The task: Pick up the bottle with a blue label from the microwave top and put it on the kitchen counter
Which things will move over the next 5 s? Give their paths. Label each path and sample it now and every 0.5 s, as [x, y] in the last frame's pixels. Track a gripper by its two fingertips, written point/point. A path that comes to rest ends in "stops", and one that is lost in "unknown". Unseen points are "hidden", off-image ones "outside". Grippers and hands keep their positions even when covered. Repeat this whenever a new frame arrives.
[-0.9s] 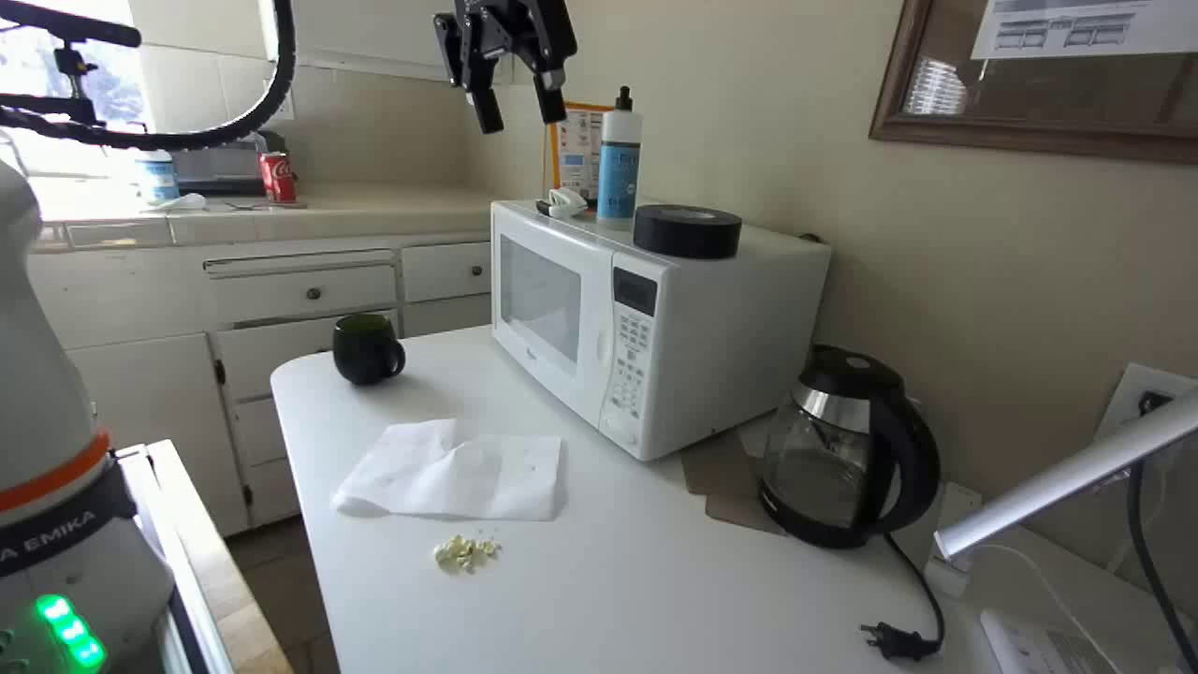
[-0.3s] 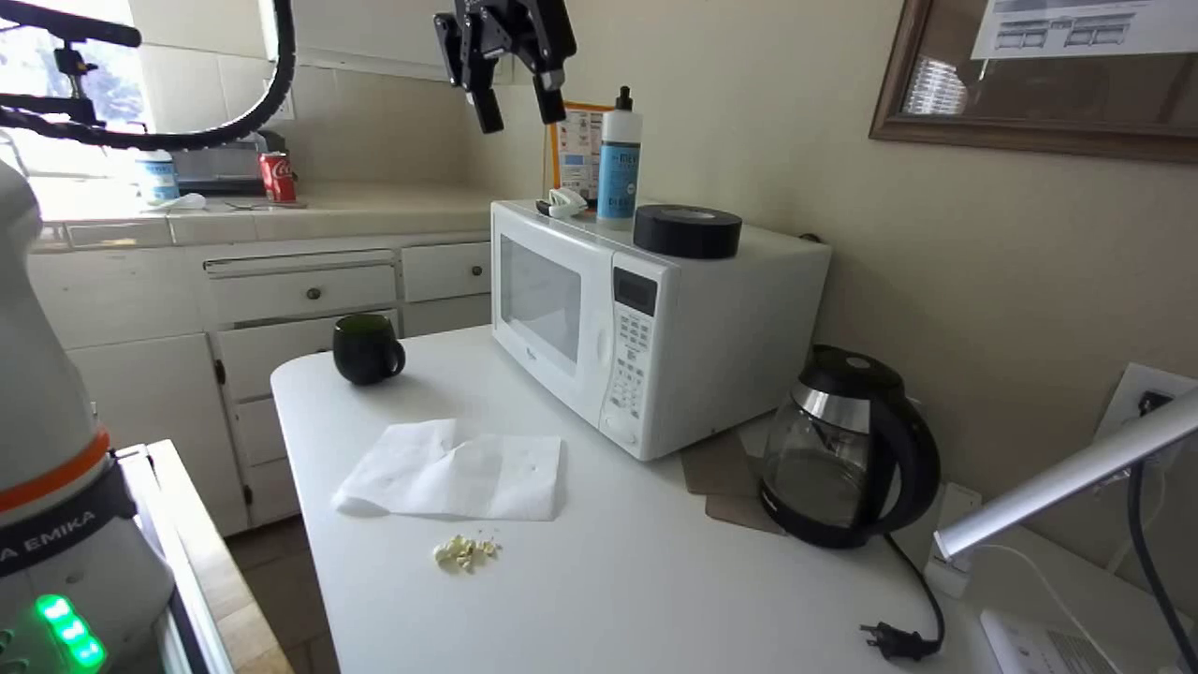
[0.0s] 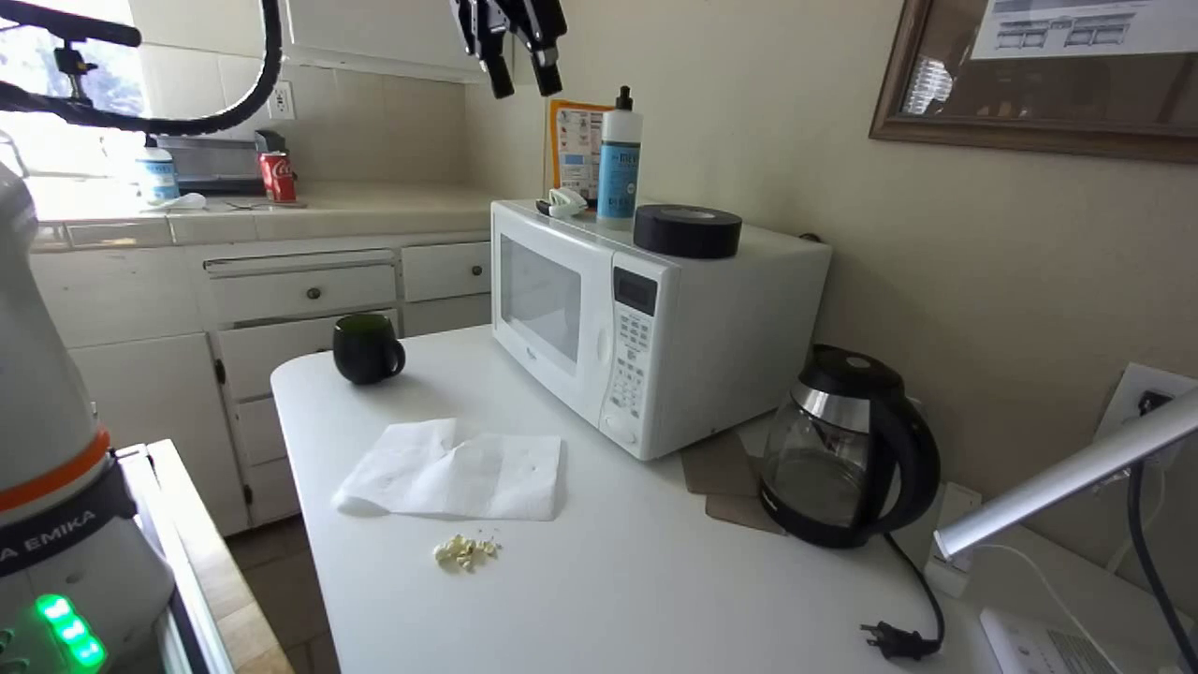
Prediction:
dish soap bottle with blue label: [618, 165] [618, 165] [618, 165] [618, 165] [618, 165] [618, 165] [618, 165] [618, 165] [618, 165] [616, 165] [608, 135]
gripper: [553, 95]/[508, 99] [562, 26]/[527, 30] [636, 2]/[589, 7] [660, 46]/[615, 44] [647, 75]/[602, 71] [650, 98]/[609, 98] [645, 110]/[620, 109] [635, 106]/[610, 106] [634, 103]/[609, 103] [629, 106]/[615, 106] [622, 76]/[607, 76]

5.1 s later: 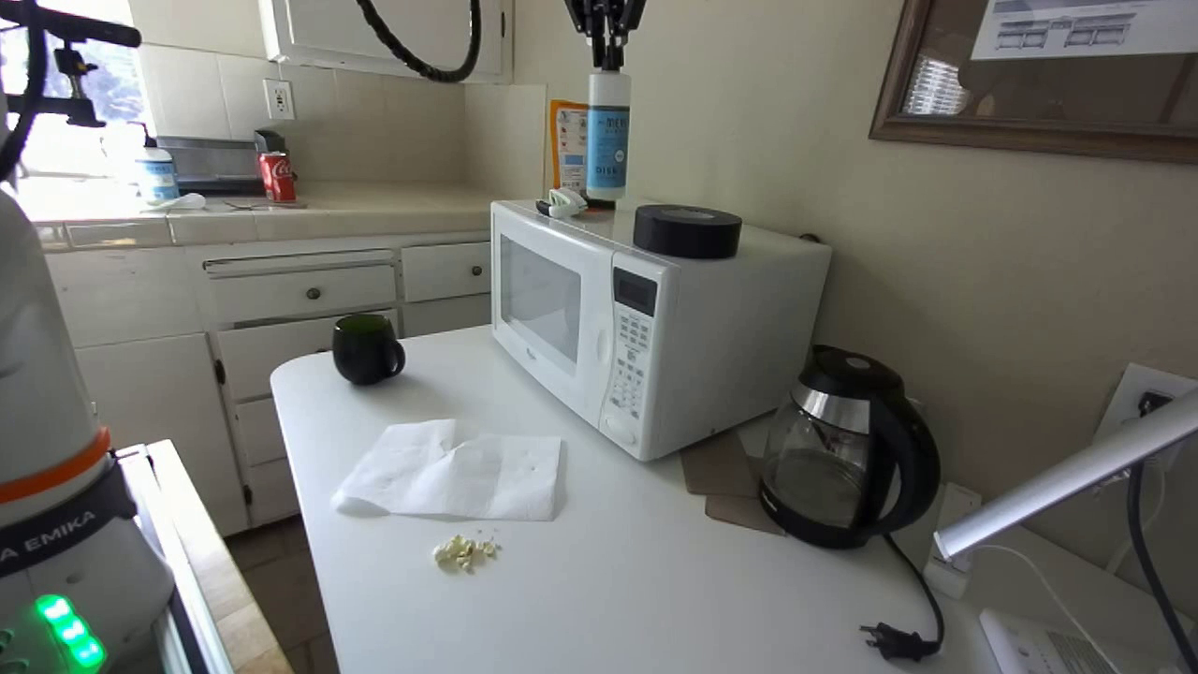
dish soap bottle with blue label: [606, 131] [570, 119] [569, 183] [571, 254] [604, 316] [658, 351] [692, 381] [727, 421] [721, 427] [720, 442] [723, 449]
gripper: [618, 66]/[603, 66] [578, 35]/[566, 36] [570, 113]/[567, 111] [554, 197]/[553, 190] [619, 243]/[612, 234] [689, 276]/[677, 267] [724, 301]/[708, 292] [742, 361]/[727, 350] [736, 366]/[721, 356] [736, 390]/[722, 379] [751, 395]/[723, 374]

